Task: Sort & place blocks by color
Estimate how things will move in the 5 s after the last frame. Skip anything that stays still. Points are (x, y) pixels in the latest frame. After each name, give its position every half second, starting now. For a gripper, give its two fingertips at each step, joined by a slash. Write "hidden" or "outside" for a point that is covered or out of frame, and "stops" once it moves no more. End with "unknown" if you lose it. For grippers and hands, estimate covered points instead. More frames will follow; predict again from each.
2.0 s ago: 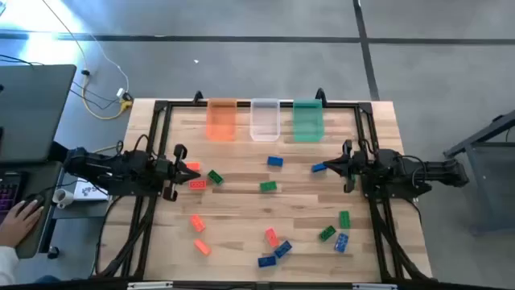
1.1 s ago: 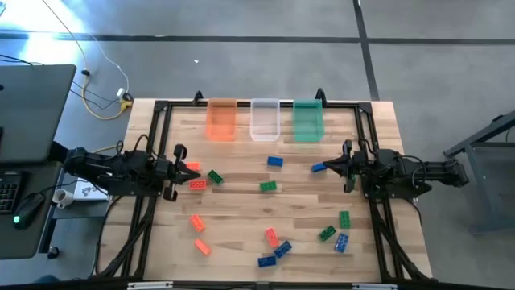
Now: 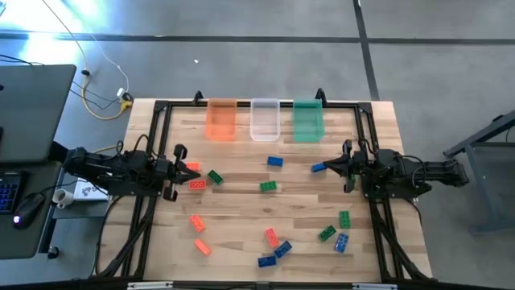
robot's right gripper: (323, 164)/(323, 164) (323, 164)/(323, 164) (323, 164)/(323, 164) (323, 164)/(323, 164) (323, 164)/(323, 164) (323, 164)/(323, 164) (323, 164)/(323, 164) (323, 164)/(323, 164) (323, 164)/(323, 164) (324, 160)/(324, 160) (332, 146)/(334, 138)

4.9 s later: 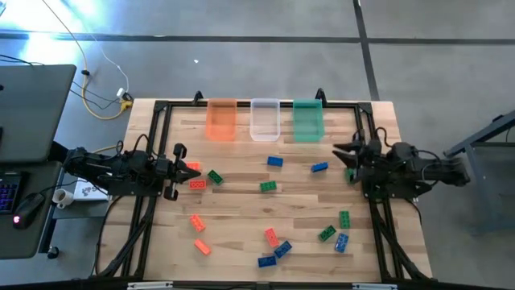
robot's right gripper: (332, 150)/(333, 144) (328, 142)/(334, 130) (325, 155)/(328, 143) (322, 167)/(323, 155) (319, 173)/(319, 161) (318, 172)/(318, 161) (317, 170)/(317, 160) (318, 173)/(318, 165) (318, 171)/(318, 168) (306, 157)/(306, 154) (296, 123)/(297, 119)

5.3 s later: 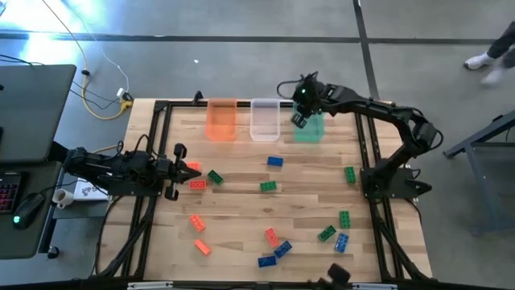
robot's left gripper: (201, 175)/(201, 175) (201, 175)/(201, 175) (201, 174)/(201, 174) (201, 174)/(201, 174) (202, 167)/(201, 174) (194, 156)/(194, 170) (209, 155)/(208, 169) (216, 157)/(213, 170) (215, 169)/(210, 180) (216, 173)/(210, 183) (220, 174)/(214, 184)
robot's right gripper: (300, 108)/(302, 105) (302, 115)/(305, 113) (304, 121)/(308, 119) (305, 120)/(310, 116) (296, 106)/(301, 101) (287, 88)/(292, 82) (286, 84)/(291, 78) (283, 87)/(288, 82) stops

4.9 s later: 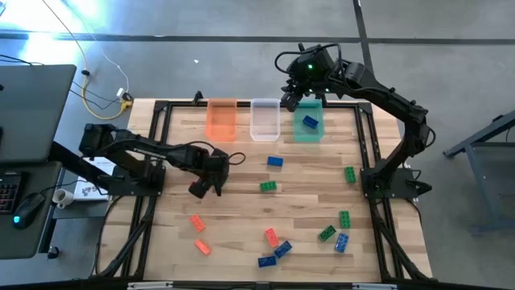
robot's left gripper: (220, 173)/(214, 183) (219, 174)/(212, 183) (217, 178)/(212, 185) (223, 172)/(220, 177) (223, 141)/(222, 146) (221, 116)/(222, 121) (221, 117)/(222, 122) (220, 116)/(221, 122) (219, 113)/(221, 123) (218, 110)/(220, 120) (222, 109)/(225, 120)
robot's right gripper: (282, 89)/(287, 83) (283, 90)/(287, 84) (283, 91)/(288, 85) (282, 97)/(286, 91) (277, 114)/(280, 107) (273, 127)/(276, 120) (273, 129)/(276, 121) (273, 127)/(275, 120) (272, 130)/(276, 123) (270, 146)/(274, 139) (267, 170)/(271, 163)

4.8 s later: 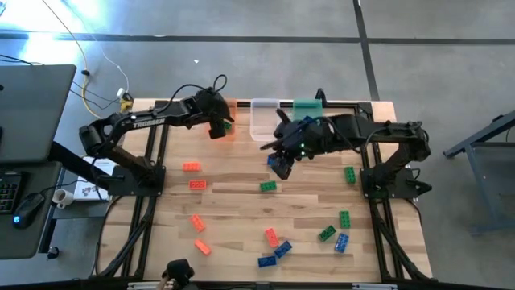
robot's left gripper: (221, 108)/(224, 118) (220, 126)/(221, 137) (214, 158)/(212, 170) (207, 165)/(205, 176) (204, 167)/(202, 181) (196, 174)/(195, 186) (196, 177)/(195, 189) (196, 179)/(195, 191) (196, 181)/(195, 188) (197, 181)/(196, 186) (211, 177)/(210, 182)
robot's right gripper: (269, 158)/(273, 151) (265, 175)/(269, 168) (265, 169)/(269, 161) (266, 157)/(269, 149) (269, 151)/(272, 144) (269, 152)/(272, 145) (269, 152)/(272, 145) (269, 152)/(272, 145) (269, 152)/(272, 145) (268, 158)/(272, 150) (268, 160)/(271, 152)

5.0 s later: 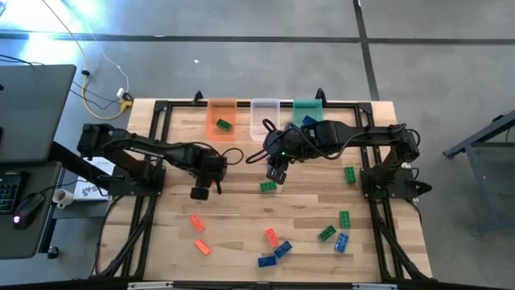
red toy brick: (207, 180) (224, 176) (241, 172) (244, 162) (243, 155) (244, 154) (245, 152) (245, 151) (245, 149) (250, 134) (259, 111)
robot's left gripper: (211, 177)/(210, 182) (235, 170)/(234, 176) (250, 168)/(249, 175) (248, 156)/(247, 163) (248, 153)/(247, 160) (249, 152)/(248, 159) (250, 149)/(249, 156) (251, 145)/(250, 156) (250, 137)/(250, 154) (240, 138)/(241, 154) (231, 147)/(231, 161)
robot's right gripper: (268, 160)/(271, 152) (264, 160)/(266, 152) (264, 159)/(265, 150) (262, 163)/(261, 145) (255, 162)/(252, 144) (246, 166)/(244, 147) (242, 161)/(242, 147) (242, 158)/(242, 150) (242, 155)/(242, 147) (248, 140)/(248, 132) (259, 112)/(260, 105)

